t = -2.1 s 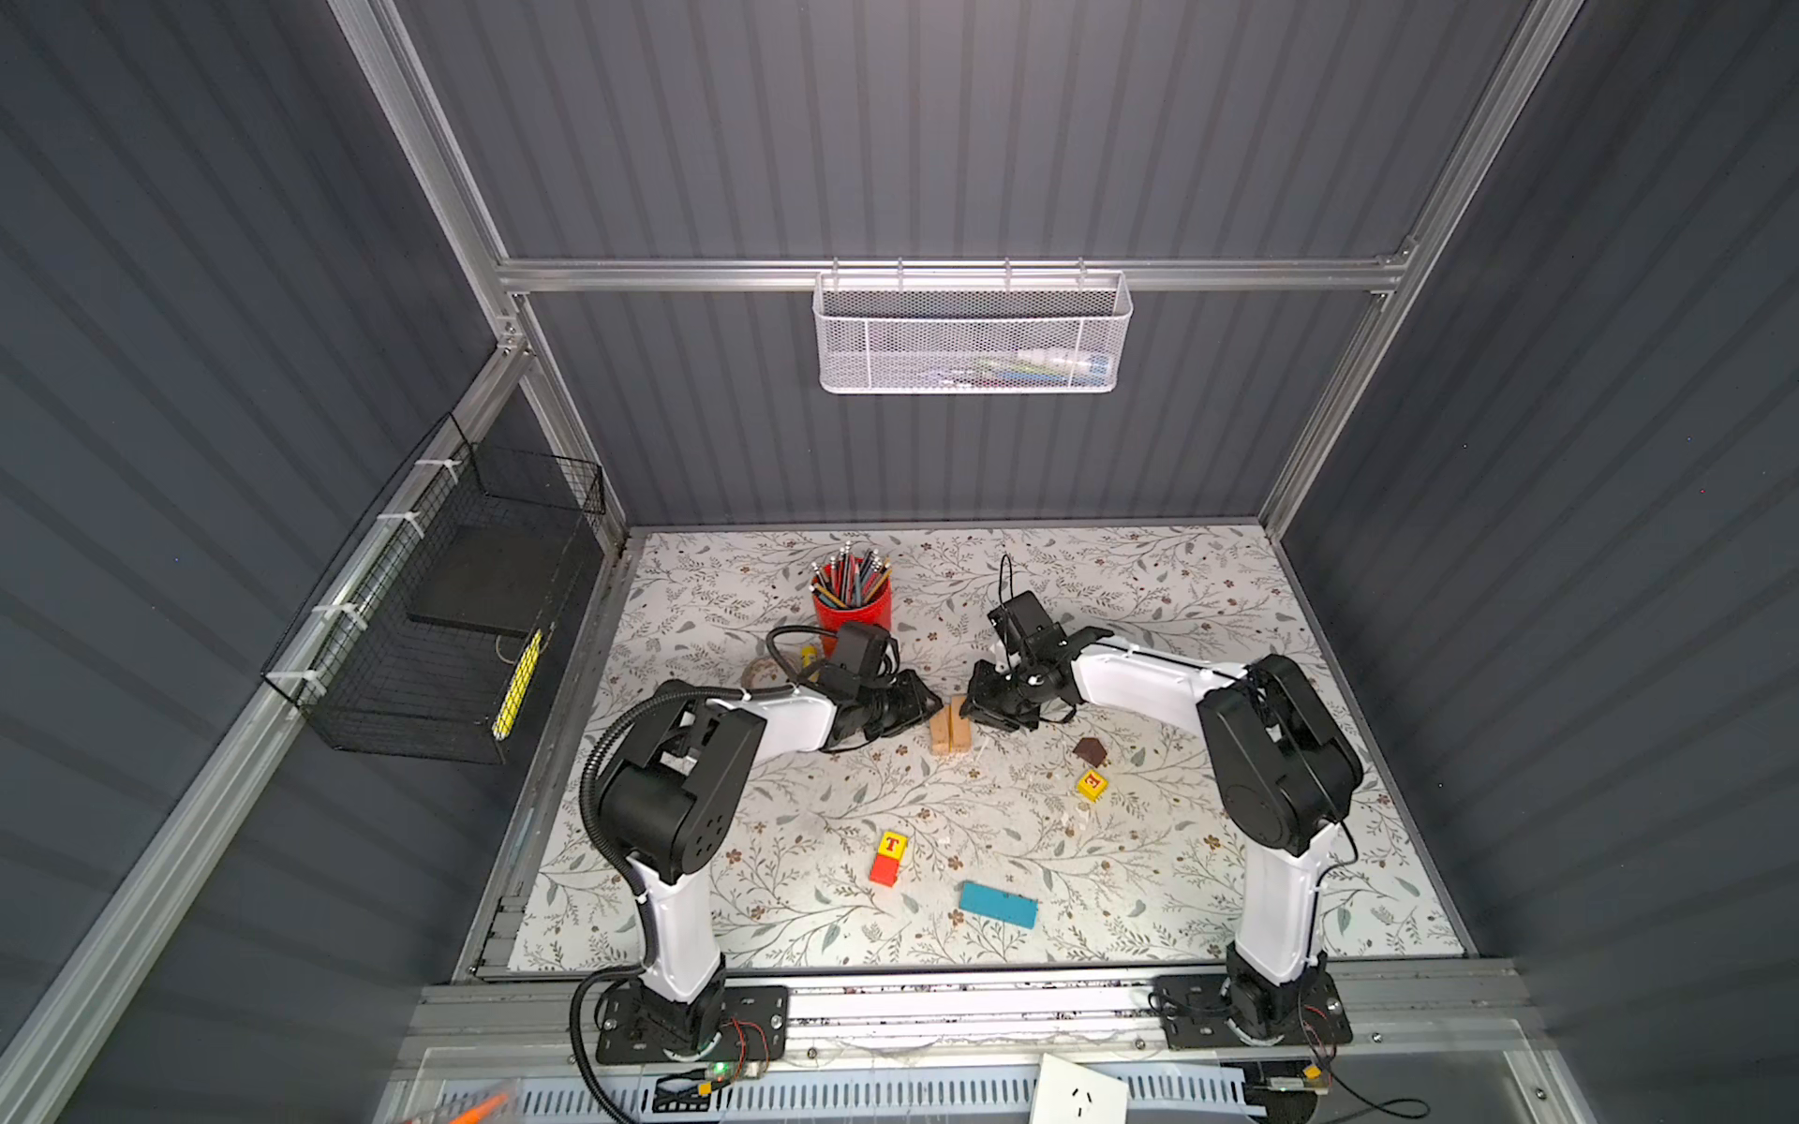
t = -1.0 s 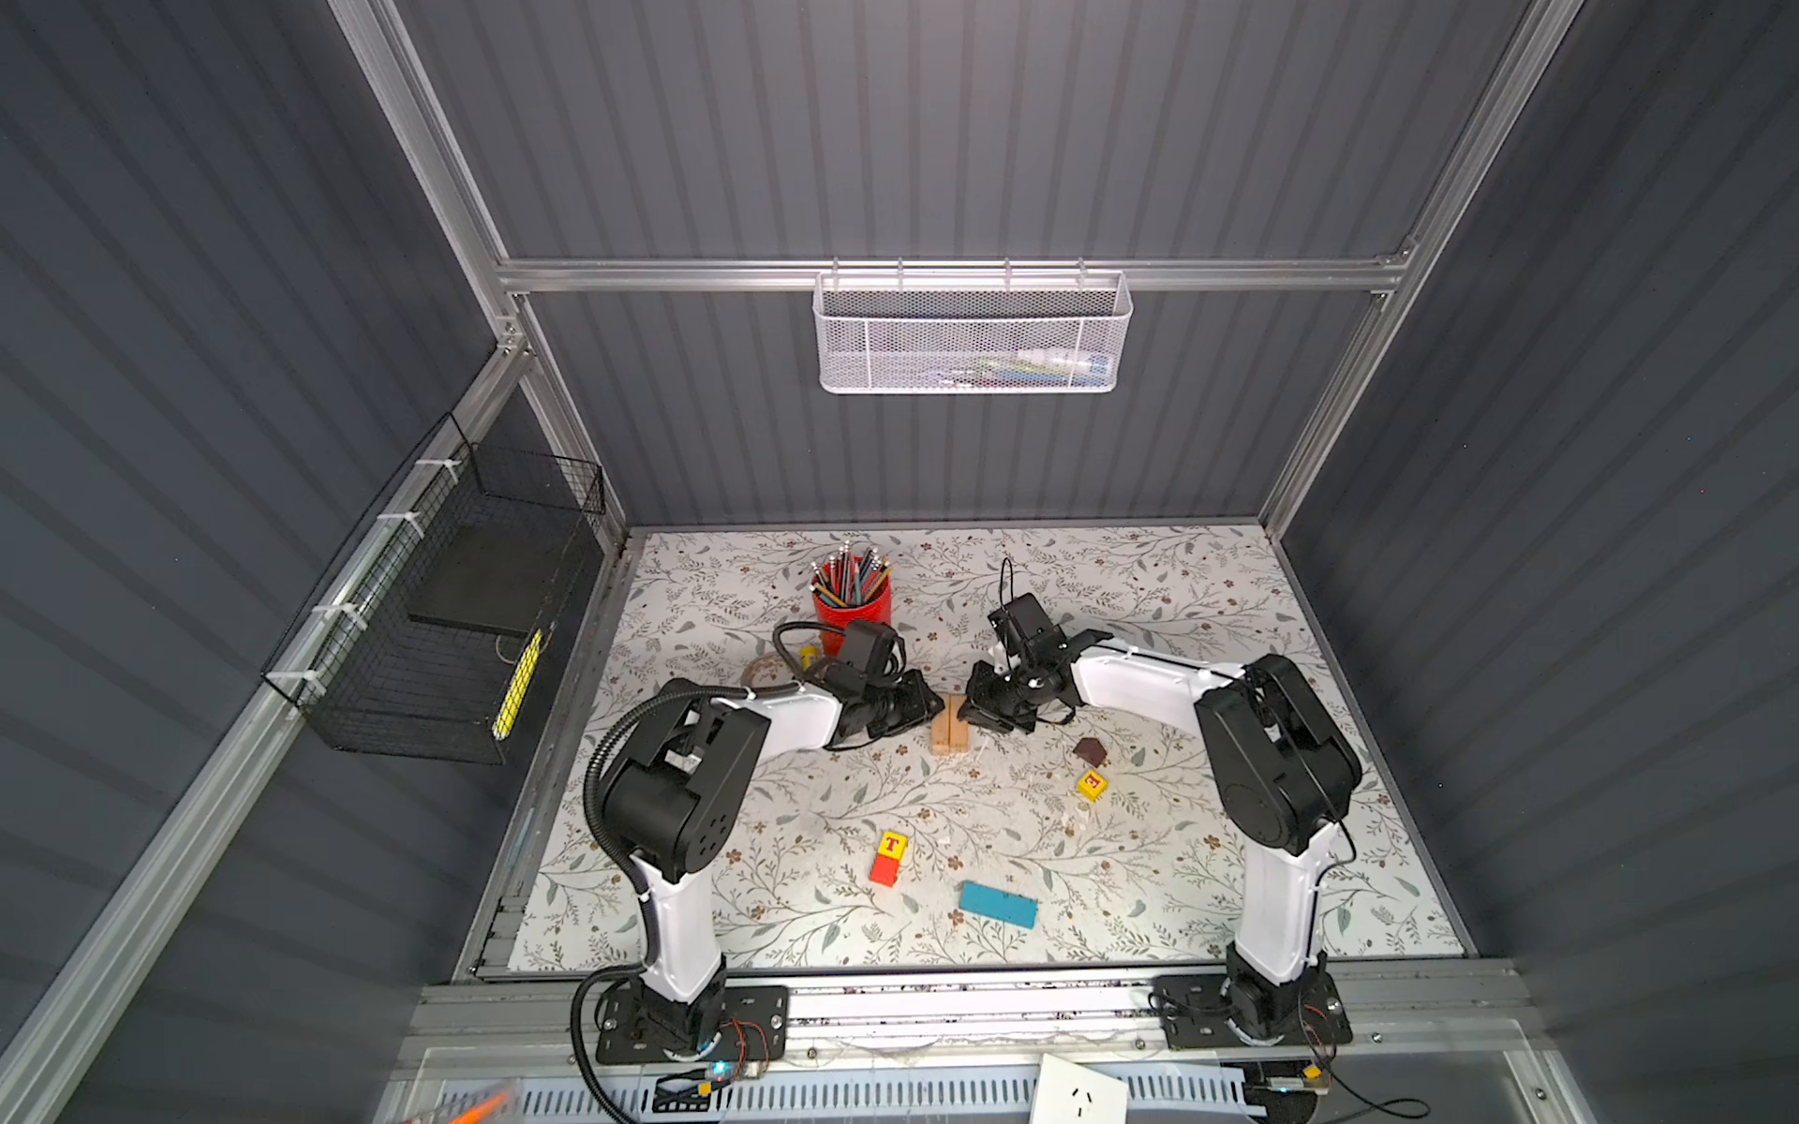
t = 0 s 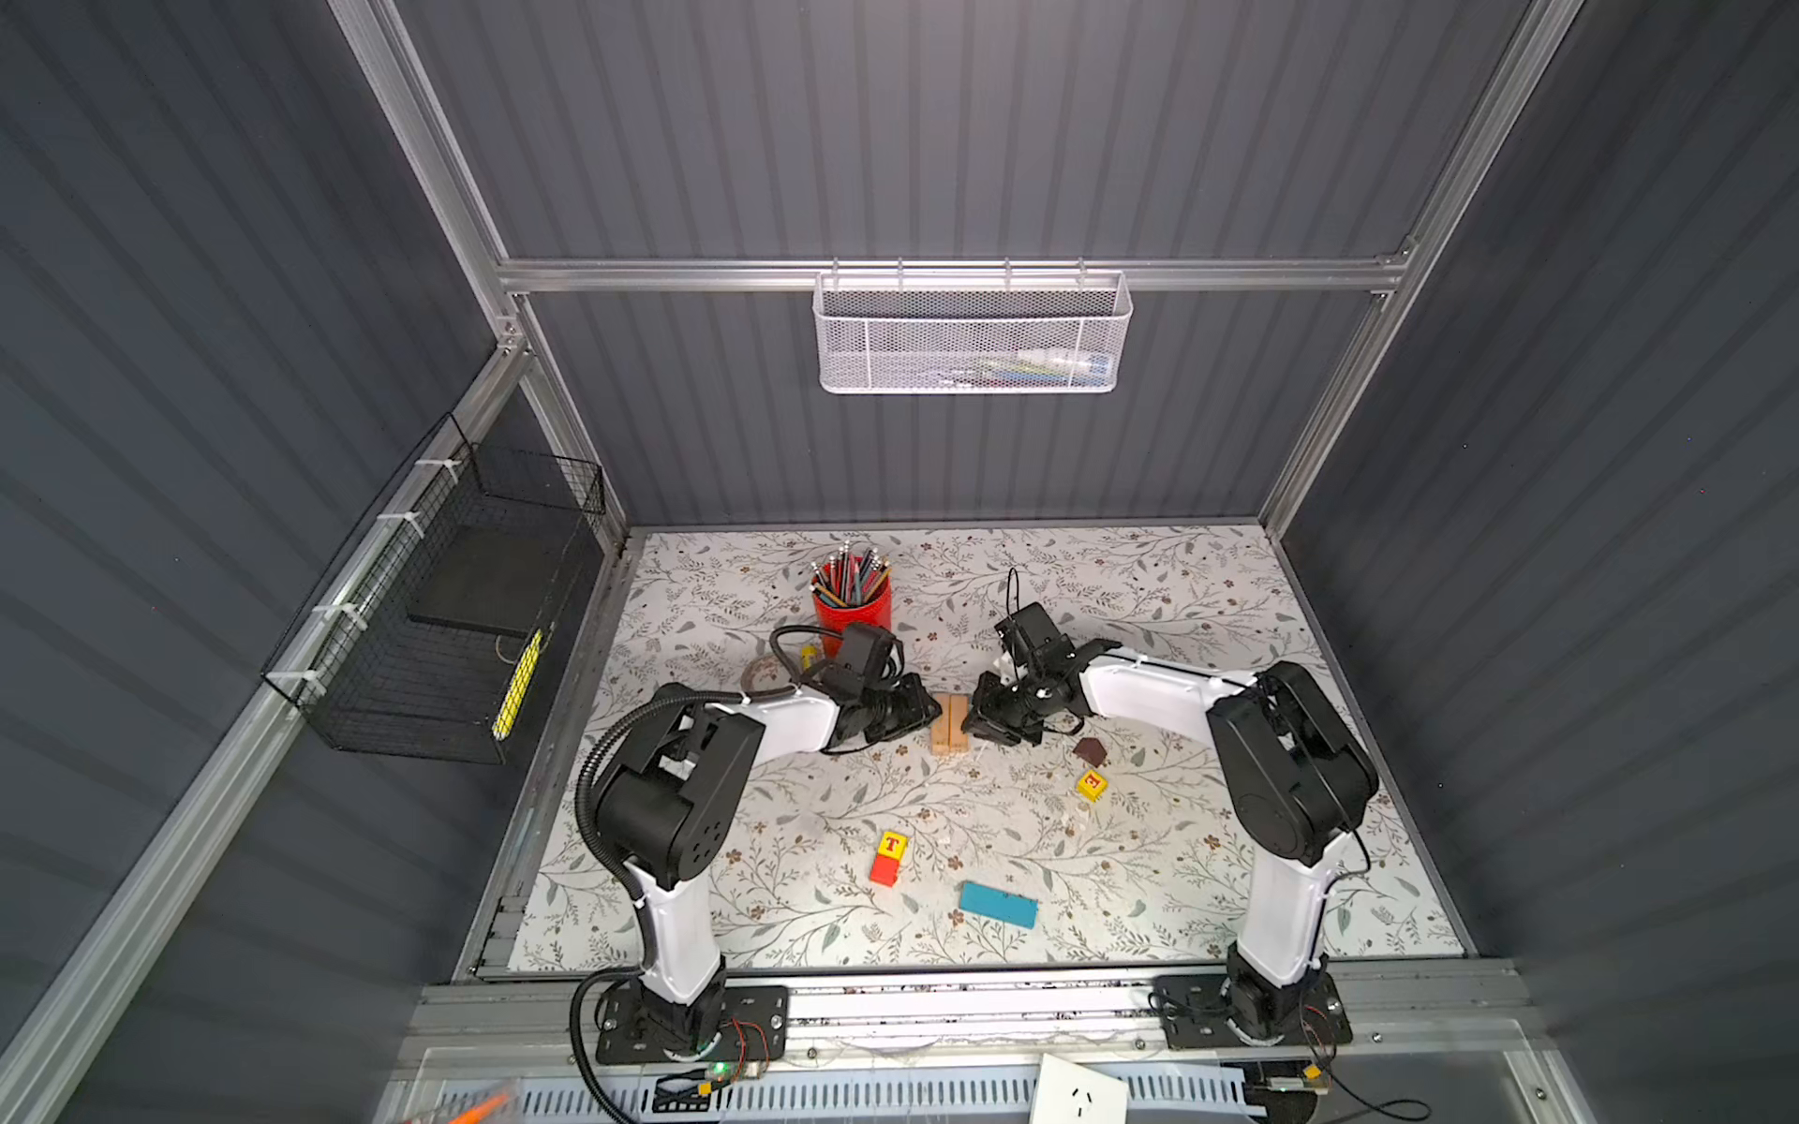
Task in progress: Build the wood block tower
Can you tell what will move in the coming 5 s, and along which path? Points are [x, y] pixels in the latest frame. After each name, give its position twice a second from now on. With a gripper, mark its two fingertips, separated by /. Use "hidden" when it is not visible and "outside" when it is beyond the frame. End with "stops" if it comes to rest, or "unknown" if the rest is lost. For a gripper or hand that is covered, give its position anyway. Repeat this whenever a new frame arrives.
left gripper: [939, 708]/[928, 725] [939, 713]/[930, 730] [939, 717]/[930, 731] [939, 716]/[930, 730] [936, 708]/[930, 725] [929, 713]/[923, 732] [901, 725]/[896, 751] [872, 738]/[867, 770] [857, 745]/[854, 778] stops
right gripper: [970, 711]/[967, 731] [972, 711]/[969, 731] [973, 711]/[970, 731] [972, 711]/[970, 730] [968, 706]/[968, 725] [988, 710]/[986, 730] [986, 802]/[998, 830] [980, 890]/[1007, 927] [980, 900]/[1012, 924] [984, 886]/[1021, 877] [986, 885]/[1025, 872]

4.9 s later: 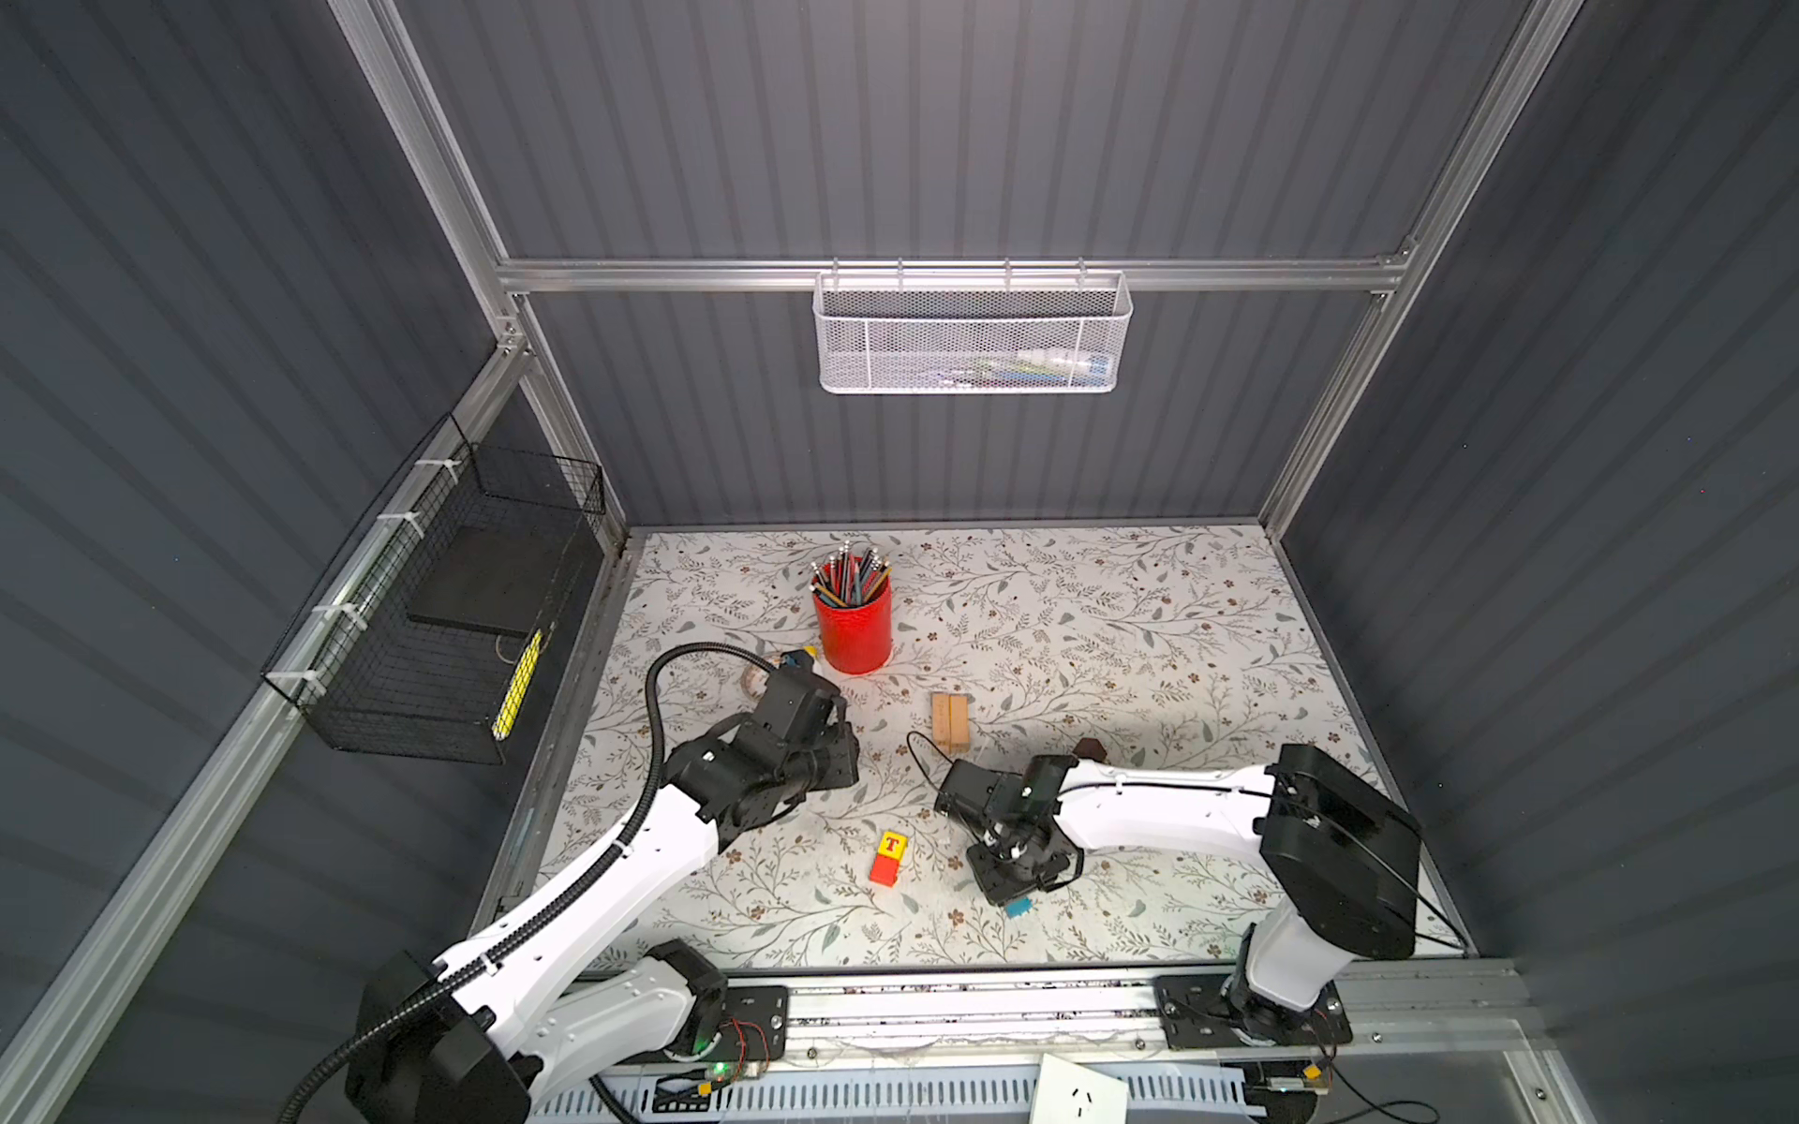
long teal block: [1003, 882] [1008, 848] [992, 778] [962, 730] [956, 721] stops
left gripper: [855, 745]/[852, 778] [855, 738]/[852, 772] [851, 727]/[850, 760] [842, 718]/[845, 749] stops
right gripper: [984, 888]/[1023, 877] [988, 854]/[1029, 844] [973, 780]/[1015, 778] [942, 730]/[984, 730] [936, 721]/[976, 721] [932, 715]/[972, 715] stops

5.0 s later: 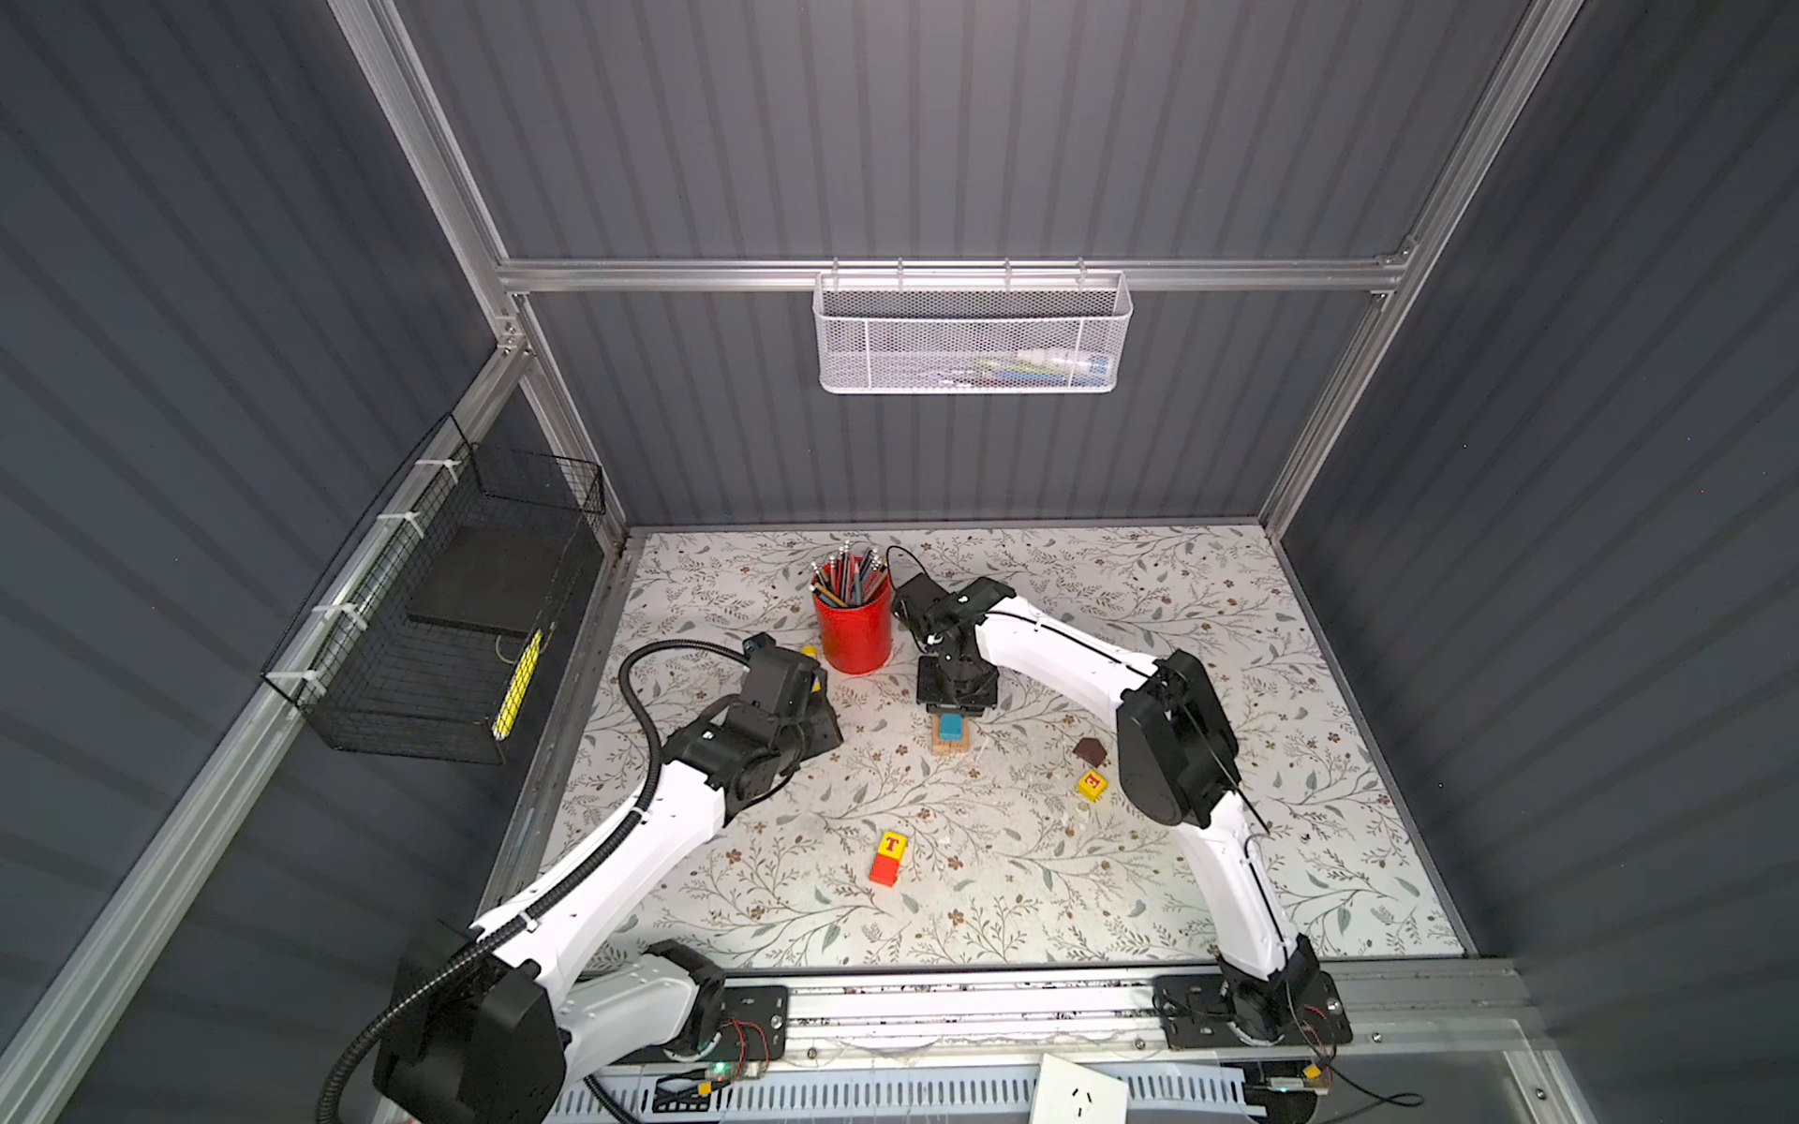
left gripper: [835, 714]/[838, 745] [835, 714]/[838, 745] [835, 714]/[838, 745] [835, 714]/[838, 745] [837, 715]/[840, 746] [857, 723]/[860, 758] [906, 741]/[905, 777] stops
right gripper: [930, 705]/[973, 705] [930, 705]/[973, 705] [928, 705]/[975, 705] [928, 702]/[980, 702] [938, 708]/[991, 707] [997, 746]/[1034, 744] [1059, 773]/[1102, 773] [1056, 779]/[1102, 778] [1054, 801]/[1102, 796] [1063, 792]/[1101, 790] [1060, 783]/[1094, 784]

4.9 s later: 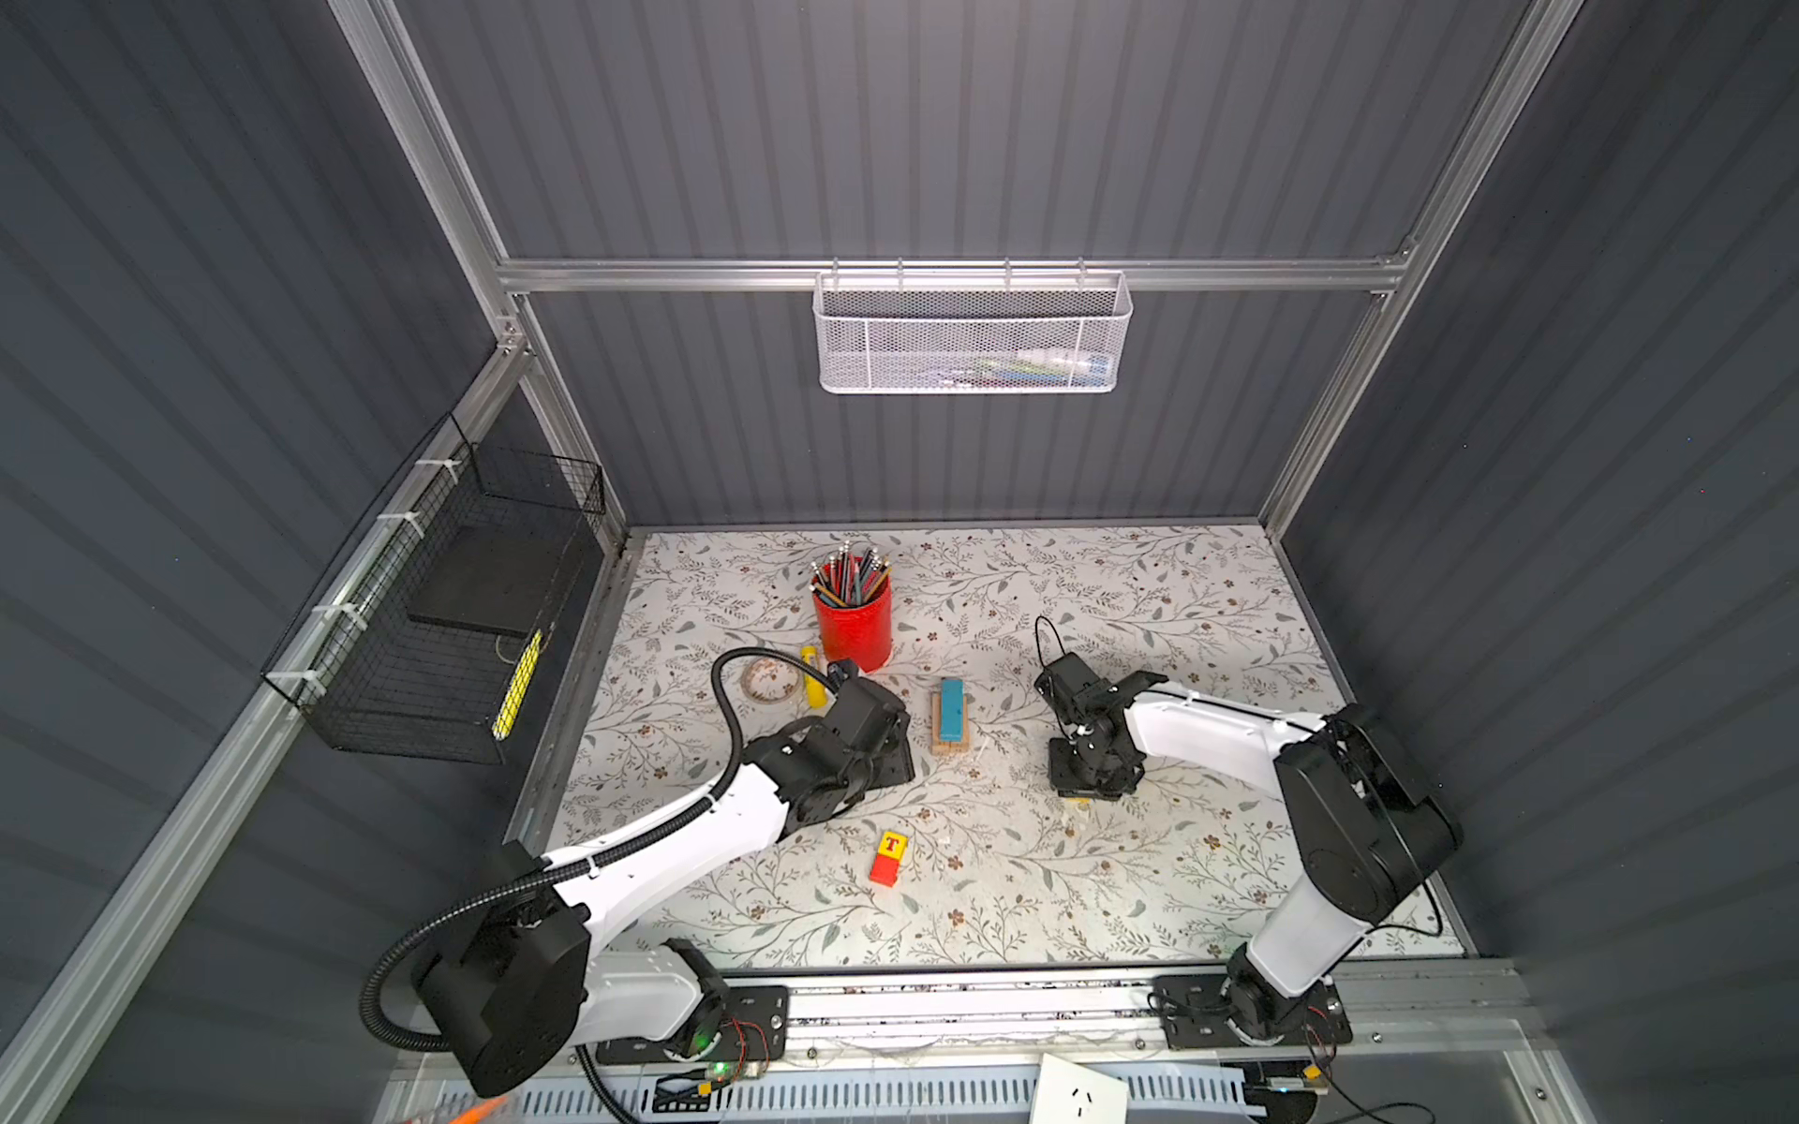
yellow letter cube: [1082, 792] hidden hidden [956, 708] stops
left gripper: [908, 745]/[908, 778] [897, 742]/[899, 776] [864, 722]/[870, 753] [857, 722]/[863, 753] [857, 722]/[863, 753] [857, 722]/[863, 753] [857, 722]/[863, 753] [857, 722]/[863, 753] [857, 724]/[862, 755] [865, 737]/[869, 772] [908, 768]/[906, 810]
right gripper: [1065, 790]/[1099, 790] [1040, 759]/[1074, 762] [967, 722]/[1001, 725] [939, 708]/[973, 711] [935, 706]/[970, 708] [933, 708]/[970, 708] [933, 708]/[970, 708] [932, 708]/[971, 708] [929, 709]/[977, 709] [943, 718]/[989, 717] [986, 755]/[1014, 737]

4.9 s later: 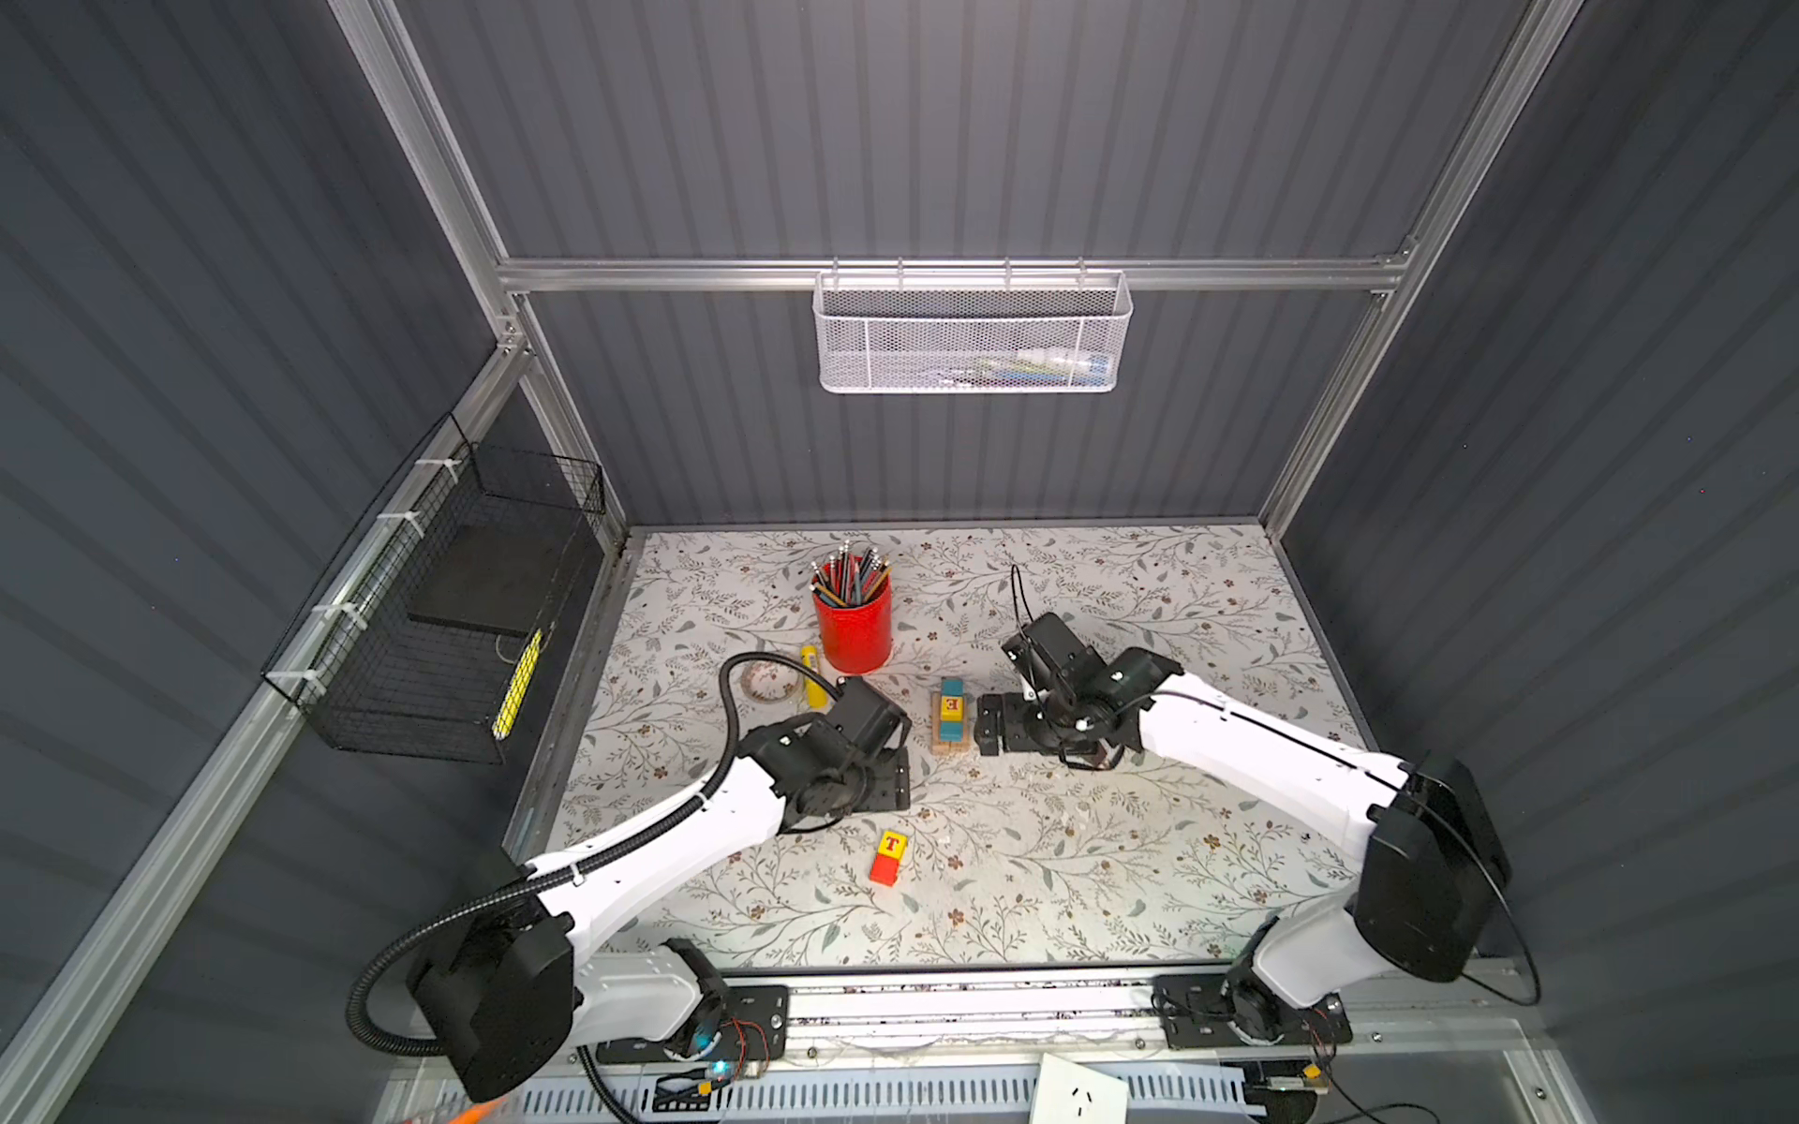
yellow cube with letter T: [891, 843] [891, 843] [902, 849] [928, 853] [939, 854] [939, 854] [941, 855] [945, 856] [949, 853] hidden hidden
left gripper: [905, 762]/[902, 804] [919, 792]/[919, 835] [936, 801]/[939, 840] [952, 785]/[957, 828] [899, 773]/[903, 812] [847, 780]/[848, 817] [829, 790]/[830, 827] [829, 792]/[833, 828] [837, 794]/[841, 831] [870, 782]/[868, 825] [891, 749]/[888, 796]
right gripper: [984, 747]/[1012, 731] [995, 784]/[1020, 764] [998, 781]/[1023, 762] [1004, 787]/[1031, 770] [958, 824]/[997, 812] [924, 852]/[969, 846] [921, 859]/[964, 855] [925, 856]/[964, 851] [929, 852]/[966, 845] [942, 802]/[978, 798] [947, 720]/[981, 719]

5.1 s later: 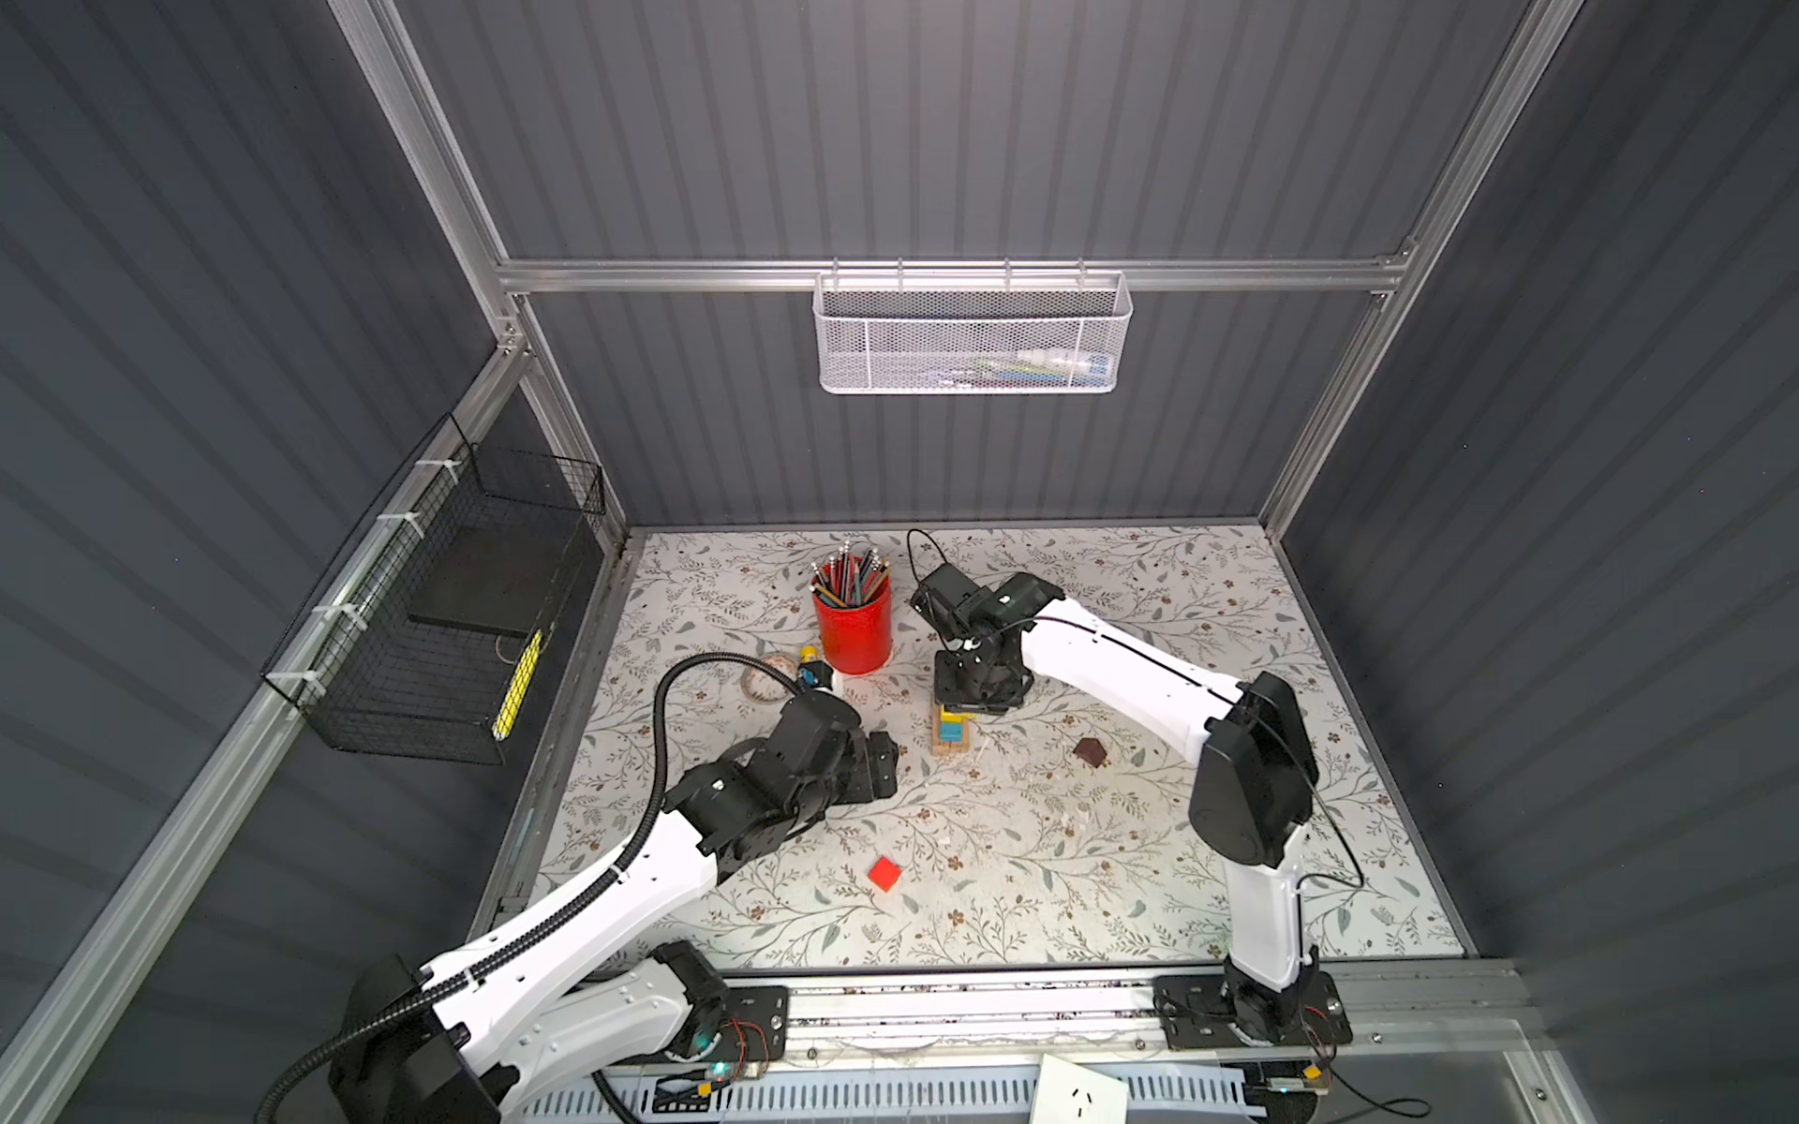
left gripper: [894, 742]/[891, 790] [883, 733]/[885, 781] [883, 733]/[883, 781] [883, 733]/[883, 781] [883, 733]/[885, 781] [883, 733]/[885, 781] [883, 733]/[885, 781] [883, 733]/[885, 781] [875, 735]/[880, 785] [846, 745]/[855, 797] [791, 763]/[807, 816]
right gripper: [947, 702]/[981, 702] [936, 697]/[970, 699] [936, 697]/[970, 697] [936, 697]/[970, 697] [936, 697]/[970, 697] [936, 697]/[970, 697] [933, 699]/[973, 699] [928, 700]/[977, 700] [928, 698]/[980, 698] [919, 726]/[952, 751] [882, 816]/[906, 852]

